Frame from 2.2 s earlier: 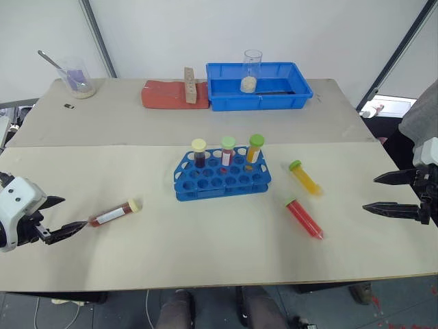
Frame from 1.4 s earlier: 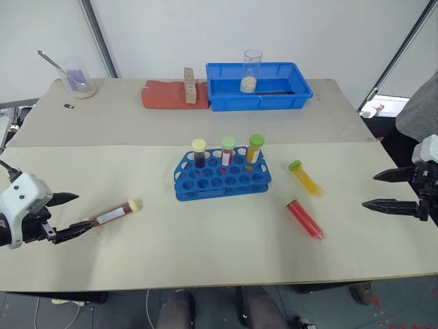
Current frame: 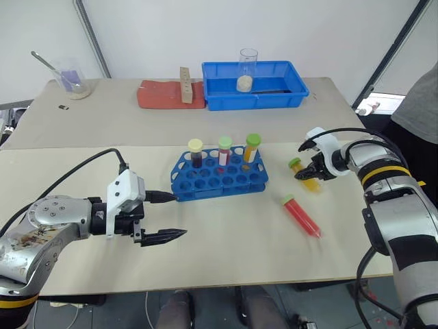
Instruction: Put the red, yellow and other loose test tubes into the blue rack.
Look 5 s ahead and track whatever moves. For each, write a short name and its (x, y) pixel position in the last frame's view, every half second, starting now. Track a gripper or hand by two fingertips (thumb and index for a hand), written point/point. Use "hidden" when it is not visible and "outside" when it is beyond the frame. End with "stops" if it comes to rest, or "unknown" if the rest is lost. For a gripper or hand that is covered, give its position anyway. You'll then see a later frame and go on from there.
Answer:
yellow test tube with green cap: (305, 175) (289, 159) (268, 154) (259, 157) (258, 161) (259, 163) (259, 169) (261, 171) stops
red test tube with light green cap: (301, 217) (303, 218) (305, 219) hidden hidden (305, 219) (305, 219) (305, 219) (307, 219) (302, 214) (260, 182)
left gripper: (178, 198)/(188, 231) (181, 193)/(190, 226) (187, 182)/(197, 215) (194, 183)/(202, 216) (200, 182)/(209, 213) (206, 174)/(217, 203) (211, 181)/(221, 213) (215, 199)/(221, 235) (221, 212)/(225, 250) (225, 212)/(229, 250) (204, 190)/(212, 224)
right gripper: (299, 150)/(294, 177) (287, 146)/(278, 161) (272, 145)/(258, 152) (264, 148)/(249, 153) (264, 152)/(249, 155) (266, 156)/(251, 157) (278, 171)/(263, 176) (298, 191)/(283, 200) (310, 205)/(297, 217) (302, 203)/(291, 214) (264, 173)/(251, 182)

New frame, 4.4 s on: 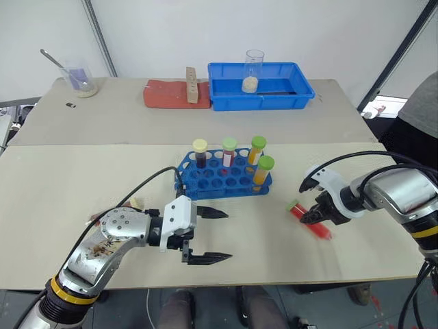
red test tube with light green cap: (310, 220) (268, 188) (233, 163) (227, 165) (230, 165) (231, 167) (230, 171) (231, 175) (234, 175) stops
brown test tube with cream cap: (114, 213) hidden hidden (114, 213) (114, 213) (114, 213) (114, 213) (115, 213) (117, 212) (118, 210) (134, 199)
left gripper: (229, 216)/(233, 256) (208, 195)/(215, 229) (192, 177)/(202, 207) (192, 173)/(203, 203) (194, 171)/(205, 201) (194, 170)/(205, 200) (185, 173)/(196, 204) (158, 182)/(166, 211) (117, 193)/(124, 221) (125, 197)/(130, 218) (141, 189)/(145, 201)
right gripper: (310, 209)/(299, 221) (272, 179)/(259, 188) (240, 156)/(225, 163) (233, 159)/(219, 165) (236, 159)/(222, 163) (237, 160)/(223, 164) (238, 167)/(222, 175) (242, 180)/(225, 201) (237, 201)/(232, 234) (236, 205)/(235, 240) (247, 202)/(246, 236)

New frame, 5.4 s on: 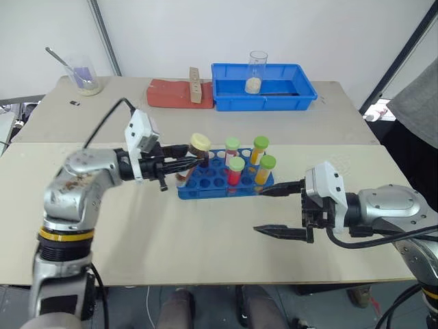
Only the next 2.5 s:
brown test tube with cream cap: (192, 160) (205, 162) (220, 165) (206, 160) (214, 165) (207, 170)
left gripper: (198, 148)/(205, 160) (209, 151)/(217, 158) (222, 155)/(231, 163) (209, 150)/(217, 157) (215, 157)/(224, 164) (207, 160)/(222, 168)
right gripper: (258, 193)/(253, 228) (259, 188)/(251, 220) (268, 193)/(256, 222) (272, 196)/(261, 225) (274, 195)/(261, 224) (275, 186)/(261, 213)
human hand: outside outside (413, 117)/(399, 130) (411, 113)/(402, 123) (407, 115)/(400, 123) (404, 115)/(397, 122)

